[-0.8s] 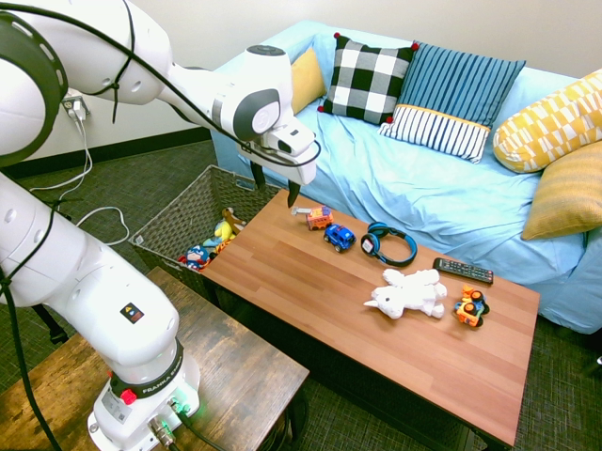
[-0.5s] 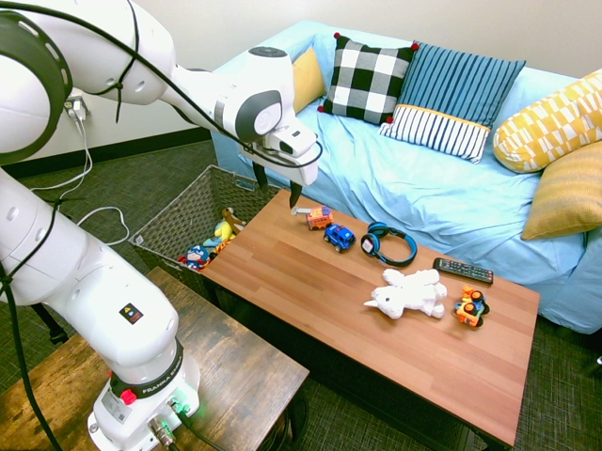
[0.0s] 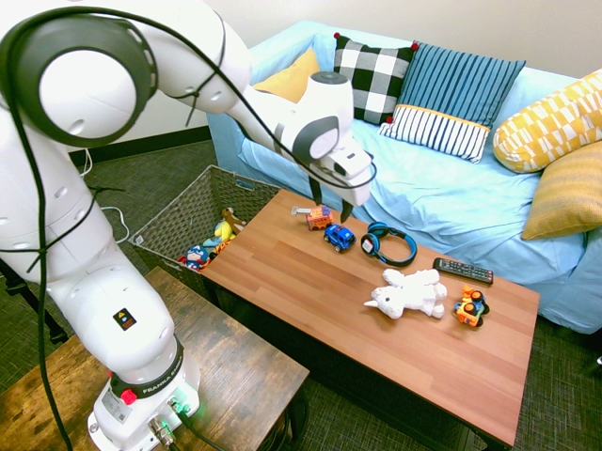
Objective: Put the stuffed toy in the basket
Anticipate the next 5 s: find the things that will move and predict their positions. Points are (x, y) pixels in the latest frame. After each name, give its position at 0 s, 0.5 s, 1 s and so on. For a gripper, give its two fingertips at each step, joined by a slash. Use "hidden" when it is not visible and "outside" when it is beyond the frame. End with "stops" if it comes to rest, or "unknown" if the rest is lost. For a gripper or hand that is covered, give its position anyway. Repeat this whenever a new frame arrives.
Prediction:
white stuffed unicorn: (409, 294) (409, 294) (409, 294) (409, 294) (408, 294) (409, 291) (410, 250) (384, 184) (335, 156) (286, 127) (256, 127)
gripper: (345, 221)/(323, 205) (401, 260)/(382, 241) (405, 299)/(392, 277) (406, 317)/(394, 294) (405, 316)/(395, 295) (403, 308)/(398, 297) (408, 268)/(406, 264) (381, 177)/(378, 173) (342, 142)/(338, 140) (285, 123)/(282, 121) (241, 131)/(237, 130)

